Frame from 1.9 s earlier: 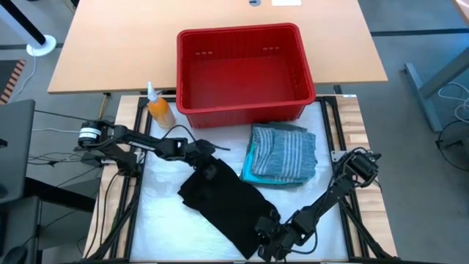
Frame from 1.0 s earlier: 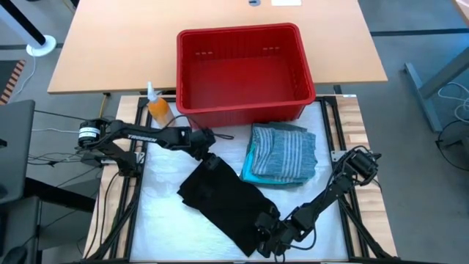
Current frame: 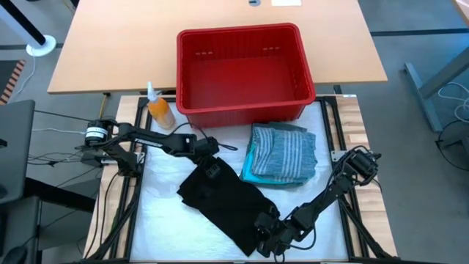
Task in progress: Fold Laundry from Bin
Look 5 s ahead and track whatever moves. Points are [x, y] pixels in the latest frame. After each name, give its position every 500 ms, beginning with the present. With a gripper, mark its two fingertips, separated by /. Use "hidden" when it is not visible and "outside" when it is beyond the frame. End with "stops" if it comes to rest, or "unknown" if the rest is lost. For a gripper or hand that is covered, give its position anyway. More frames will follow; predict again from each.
robot's left gripper: [215, 166]/[215, 166] [214, 153]/[214, 153] [212, 152]/[213, 153] [202, 162]/[204, 166] [187, 183]/[190, 189] [186, 192]/[192, 200] [185, 196]/[191, 204] [188, 198]/[188, 198] [186, 189]/[186, 189] [184, 188]/[184, 188] [180, 185]/[180, 185]
robot's right gripper: [254, 232]/[255, 227] [255, 232]/[257, 228] [254, 229]/[256, 224] [244, 236]/[245, 231] [247, 243]/[248, 238] [247, 241]/[248, 236] [247, 241]/[249, 236] [248, 246]/[249, 240] [251, 244]/[251, 238] [242, 249]/[242, 243] [241, 248]/[241, 243]

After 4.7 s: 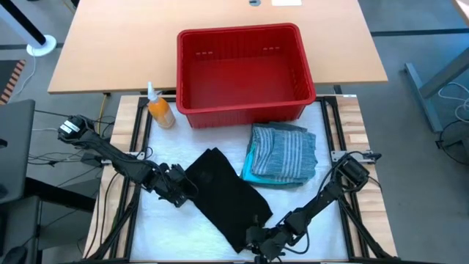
black t-shirt: [223, 199] [221, 199] [220, 199] [220, 199] [220, 199] [220, 199] [215, 201] [210, 204] [205, 207] stops
robot's left gripper: [183, 187]/[183, 187] [174, 182]/[175, 182] [178, 187]/[178, 187] [175, 183]/[177, 187] [189, 196]/[193, 203] [202, 214]/[207, 217] [221, 214]/[226, 218] [195, 223]/[200, 229] [184, 201]/[190, 206] [171, 208]/[182, 213] [179, 213]/[191, 217]
robot's right gripper: [243, 248]/[243, 243] [241, 248]/[241, 243] [244, 247]/[245, 242] [260, 235]/[261, 230] [260, 213]/[265, 205] [257, 204]/[262, 195] [246, 222]/[250, 214] [243, 211]/[249, 204] [231, 205]/[237, 199] [224, 207]/[231, 201] [225, 210]/[232, 204]

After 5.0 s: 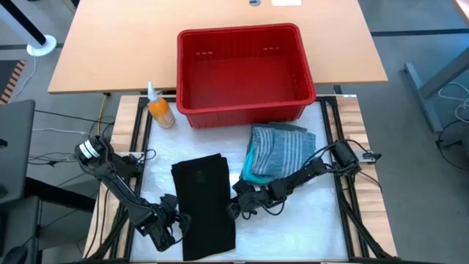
black t-shirt: [205, 207] [205, 207] [205, 207] [207, 206] [208, 205] [209, 201] [210, 196] [211, 170] [201, 131] [204, 162] [205, 186]
robot's left gripper: [179, 213]/[191, 217] [186, 214]/[195, 216] [189, 213]/[189, 213] [194, 209]/[194, 209] [188, 203]/[188, 203] [185, 203]/[185, 203] [189, 199]/[189, 199] [199, 175]/[199, 175] [192, 141]/[192, 141] [192, 174]/[192, 174] [190, 219]/[190, 219]
robot's right gripper: [225, 210]/[232, 204] [226, 213]/[232, 206] [228, 212]/[231, 207] [224, 209]/[224, 208] [233, 192]/[233, 191] [239, 187]/[239, 186] [239, 179]/[239, 178] [233, 153]/[233, 153] [223, 125]/[223, 125] [222, 177]/[222, 177] [231, 200]/[231, 200]

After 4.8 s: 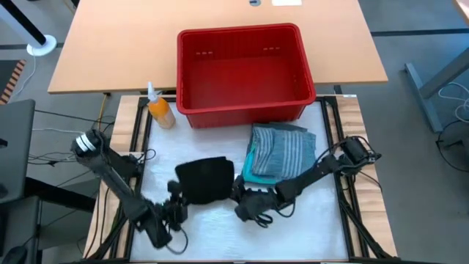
black t-shirt: [205, 180] [206, 195] [205, 201] [202, 203] [200, 204] stops
robot's left gripper: [193, 203]/[193, 203] [188, 228]/[188, 228] [185, 231]/[185, 231] [181, 228]/[180, 233] [167, 224]/[164, 234] [185, 215]/[186, 225] [181, 230]/[180, 239] [166, 232]/[167, 240] [182, 213]/[182, 221] [183, 196]/[186, 204] [184, 182]/[187, 189]
robot's right gripper: [227, 196]/[227, 195] [235, 209]/[235, 208] [245, 222]/[242, 212] [216, 218]/[216, 213] [202, 216]/[202, 216] [205, 217]/[205, 217] [193, 215]/[193, 215] [201, 219]/[201, 219] [196, 217]/[197, 216] [206, 232]/[206, 232] [200, 229]/[200, 227]

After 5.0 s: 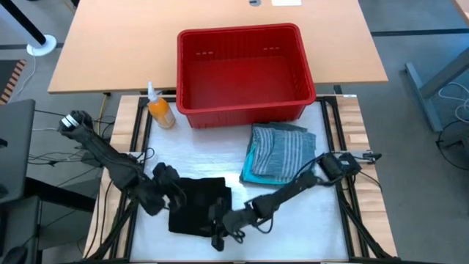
black t-shirt: [200, 207] [200, 207] [200, 207] [202, 207] [207, 208] [213, 206] [236, 184] [269, 157] [287, 148] stops
robot's left gripper: [184, 182]/[187, 189] [170, 193]/[174, 198] [168, 200]/[175, 206] [178, 204]/[185, 208] [182, 204]/[188, 208] [197, 208]/[197, 208] [226, 190]/[226, 191] [260, 151]/[260, 151] [282, 144]/[283, 145] [269, 148]/[269, 148] [267, 146]/[267, 146]
robot's right gripper: [200, 229]/[200, 227] [229, 219]/[232, 216] [229, 216]/[235, 213] [228, 207]/[236, 204] [216, 210]/[222, 207] [218, 200]/[219, 199] [243, 175]/[244, 174] [281, 147]/[282, 146] [304, 141]/[305, 140] [307, 146]/[309, 145] [312, 135]/[320, 129]

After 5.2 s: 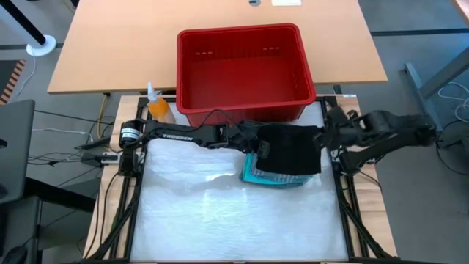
robot's left gripper: [267, 144]/[267, 145] [260, 140]/[266, 143] [250, 139]/[256, 145] [235, 156]/[241, 163] [233, 162]/[239, 170] [232, 168]/[238, 176] [229, 174]/[235, 183] [220, 181]/[226, 189] [211, 192]/[217, 200] [224, 178]/[231, 186] [245, 158]/[251, 163]
robot's right gripper: [317, 127]/[326, 121] [299, 139]/[299, 139] [279, 143]/[279, 143] [270, 139]/[270, 139] [282, 127]/[282, 127] [296, 129]/[296, 128] [294, 118]/[294, 118] [278, 130]/[278, 130] [268, 136]/[268, 136] [294, 128]/[294, 128] [315, 139]/[317, 138]

